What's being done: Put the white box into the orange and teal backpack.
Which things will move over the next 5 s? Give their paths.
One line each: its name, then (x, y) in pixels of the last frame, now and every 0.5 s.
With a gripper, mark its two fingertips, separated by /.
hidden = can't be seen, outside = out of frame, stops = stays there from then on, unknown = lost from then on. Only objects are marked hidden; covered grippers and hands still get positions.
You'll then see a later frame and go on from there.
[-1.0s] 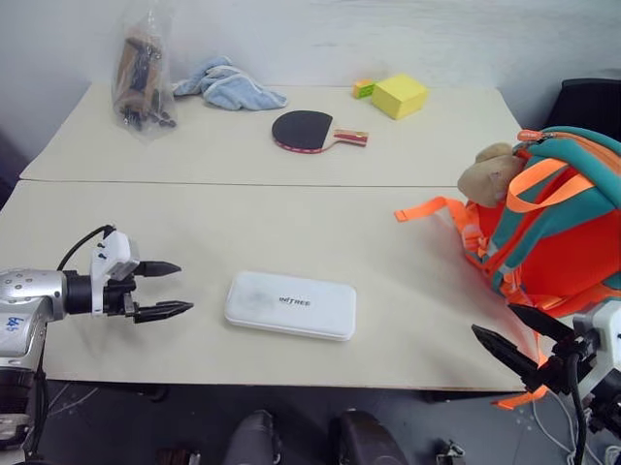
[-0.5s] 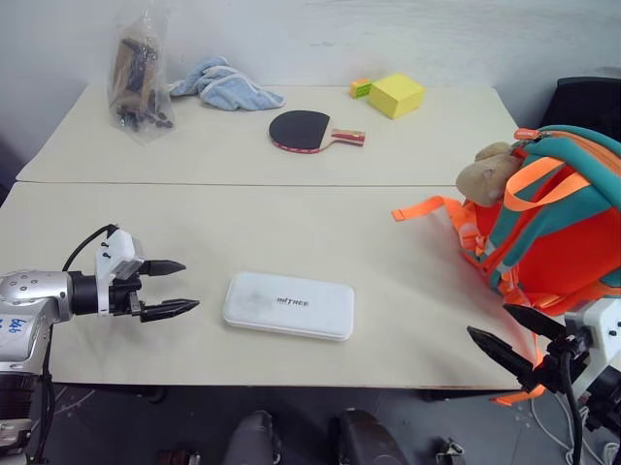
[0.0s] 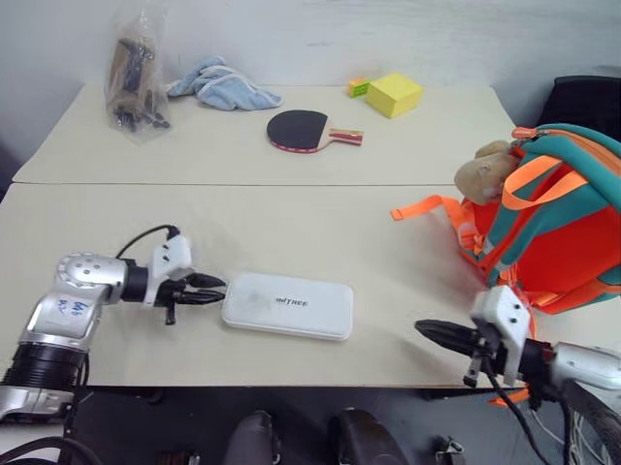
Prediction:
white box: (289, 306) (327, 305) (327, 305) (331, 303) (336, 301) (333, 260) (330, 209) (326, 188) (316, 178) (323, 168) (334, 160)
orange and teal backpack: (555, 221) (555, 221) (555, 221) (558, 225) (560, 230) (561, 231) (562, 229) (564, 223) (548, 222) (510, 231) (482, 238)
plush hamster zipper charm: (489, 175) (495, 177) (490, 175) (494, 180) (499, 184) (502, 185) (501, 182) (505, 175) (482, 180) (429, 209) (386, 231)
left gripper: (225, 296)/(227, 284) (263, 294)/(264, 290) (248, 315)/(244, 304) (281, 310)/(276, 307) (314, 306)/(308, 309) (312, 269)/(307, 274) (309, 223)/(304, 229) (309, 204)/(304, 210) (300, 195)/(296, 196) (300, 188)/(295, 179) (303, 182)/(299, 164)
right gripper: (414, 325)/(417, 323) (405, 318)/(408, 315) (399, 312)/(402, 309) (397, 313)/(400, 309) (396, 314)/(398, 310) (423, 338)/(437, 327) (472, 299)/(495, 286) (484, 230)/(487, 223) (470, 236)/(473, 230) (454, 268)/(458, 262) (441, 294)/(447, 287)

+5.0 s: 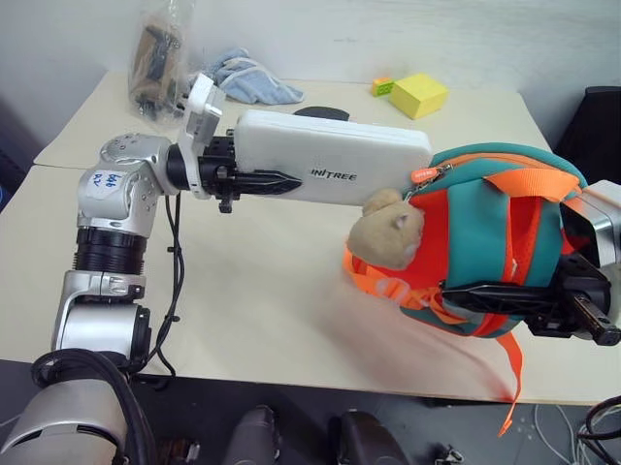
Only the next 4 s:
white box: (334, 160) (364, 181) hidden hidden hidden hidden hidden hidden hidden
orange and teal backpack: (482, 238) (478, 239) (474, 235) (470, 230) (468, 231) (466, 233) (467, 232) (472, 230) (475, 231)
plush hamster zipper charm: (386, 231) (383, 229) (376, 225) (368, 221) (368, 210) (372, 197) (372, 162) (349, 220) (343, 248)
left gripper: (303, 182)/(299, 164) (332, 197)/(332, 177) (332, 205)/(334, 177) (332, 213)/(337, 177) (327, 195)/(328, 164) (348, 194)/(347, 170) (359, 171)/(357, 157) (340, 226)/(339, 210) (334, 254)/(333, 236)
right gripper: (441, 294)/(447, 287) (429, 297)/(436, 291) (414, 290)/(421, 284) (400, 283)/(406, 278) (397, 285)/(403, 280) (398, 290)/(404, 285) (403, 292)/(408, 287) (417, 281)/(423, 276) (421, 275)/(427, 270)

